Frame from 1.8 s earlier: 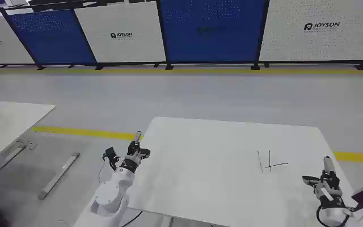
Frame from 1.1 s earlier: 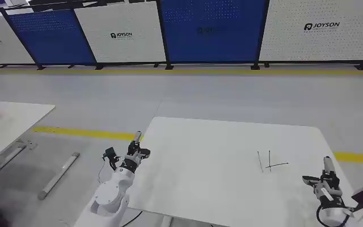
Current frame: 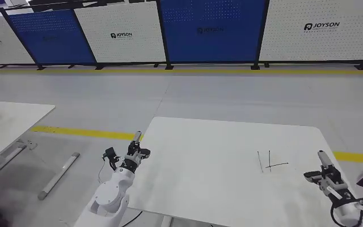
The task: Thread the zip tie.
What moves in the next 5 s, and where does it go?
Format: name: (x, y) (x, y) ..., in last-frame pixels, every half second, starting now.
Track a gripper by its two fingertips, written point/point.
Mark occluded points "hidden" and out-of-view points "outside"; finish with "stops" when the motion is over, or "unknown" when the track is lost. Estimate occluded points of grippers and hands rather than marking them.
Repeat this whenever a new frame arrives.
robot's right gripper: (321, 151)/(309, 172) (311, 141)/(305, 165) (294, 140)/(295, 165) (304, 141)/(299, 165) (296, 141)/(296, 168) (293, 143)/(294, 169) (281, 141)/(289, 168) (274, 145)/(286, 172) (285, 146)/(290, 166) (283, 146)/(288, 165) (290, 143)/(295, 166)

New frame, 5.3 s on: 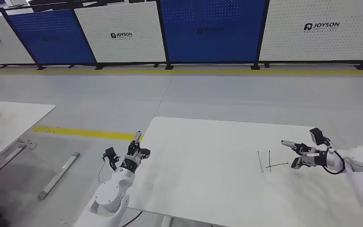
robot's right gripper: (282, 141)/(291, 164) (281, 141)/(292, 165) (281, 147)/(295, 168) (278, 149)/(292, 169) (280, 152)/(291, 169) (281, 156)/(289, 168) (282, 159)/(287, 167) (281, 159)/(285, 166) (281, 160)/(284, 165) (283, 162)/(283, 162) (285, 159)/(285, 160)

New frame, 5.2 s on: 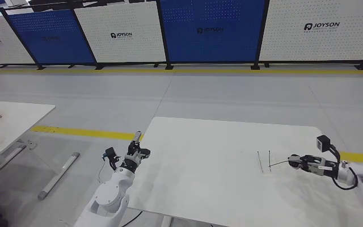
black zip tie: (280, 163) (279, 165) (279, 166) (277, 165) (271, 163) (267, 162) (264, 161) (259, 159) stops
robot's left gripper: (146, 149)/(139, 130) (146, 149)/(139, 130) (146, 149)/(139, 130) (146, 149)/(139, 130) (146, 149)/(139, 130) (146, 149)/(139, 130) (146, 149)/(139, 130) (146, 149)/(139, 130) (157, 148)/(153, 132) (168, 152)/(166, 138) (185, 156)/(190, 148)
robot's right gripper: (287, 159)/(287, 159) (286, 160)/(286, 161) (289, 163)/(289, 163) (289, 164)/(289, 164) (283, 162)/(283, 162) (278, 162)/(278, 162) (279, 158)/(279, 158) (270, 159)/(270, 159) stops

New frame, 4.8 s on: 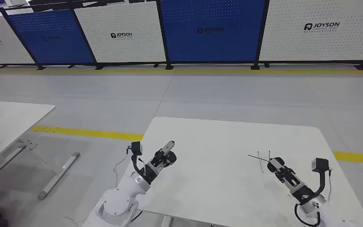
black zip tie: (259, 158) (256, 160) (253, 161) (250, 163) (240, 165) (234, 166) (233, 165) (230, 165) (227, 166) (223, 164) (219, 160)
robot's left gripper: (173, 152)/(173, 141) (190, 158)/(199, 150) (199, 166)/(214, 163) (202, 166)/(218, 164) (202, 166)/(218, 164) (207, 172)/(225, 174) (207, 172)/(225, 174) (207, 172)/(225, 174) (209, 168)/(219, 157) (210, 166)/(218, 153) (213, 168)/(217, 152)
robot's right gripper: (270, 159)/(270, 159) (270, 159)/(270, 159) (270, 159)/(270, 159) (259, 162)/(259, 162) (250, 163)/(250, 163) (242, 163)/(242, 163) (242, 163)/(242, 164) (242, 163)/(242, 164) (234, 165)/(234, 165) (232, 162)/(232, 163) (227, 158)/(227, 158)

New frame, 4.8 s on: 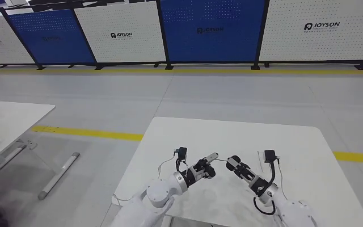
robot's left gripper: (213, 168)/(217, 152) (217, 165)/(220, 148) (218, 165)/(220, 148) (220, 161)/(222, 151) (221, 159)/(222, 153) (221, 156)/(222, 155) (222, 156)/(222, 156) (221, 161)/(222, 154) (222, 158)/(222, 156) (222, 158)/(222, 158) (218, 156)/(218, 156)
robot's right gripper: (227, 158)/(227, 158) (227, 158)/(227, 158) (227, 158)/(227, 158) (227, 158)/(227, 158) (227, 158)/(227, 158) (227, 158)/(227, 158) (227, 158)/(227, 158) (227, 158)/(227, 158) (227, 158)/(227, 158) (227, 158)/(227, 158) (234, 157)/(235, 162)

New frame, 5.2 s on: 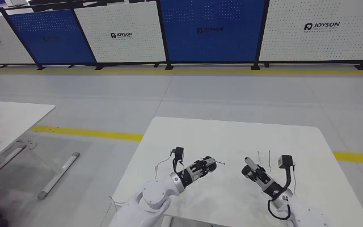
black zip tie: (213, 161) (213, 160) (212, 155) (209, 146) (209, 145) (212, 152) (209, 152) (209, 158) (208, 155) (208, 144) (209, 142)
robot's left gripper: (215, 158)/(215, 158) (216, 160)/(216, 160) (215, 148)/(215, 148) (211, 143)/(211, 143) (206, 135)/(206, 135) (213, 148)/(213, 148) (212, 148)/(212, 148) (211, 157)/(211, 157) (210, 151)/(210, 150) (210, 141)/(210, 141) (210, 138)/(209, 138)

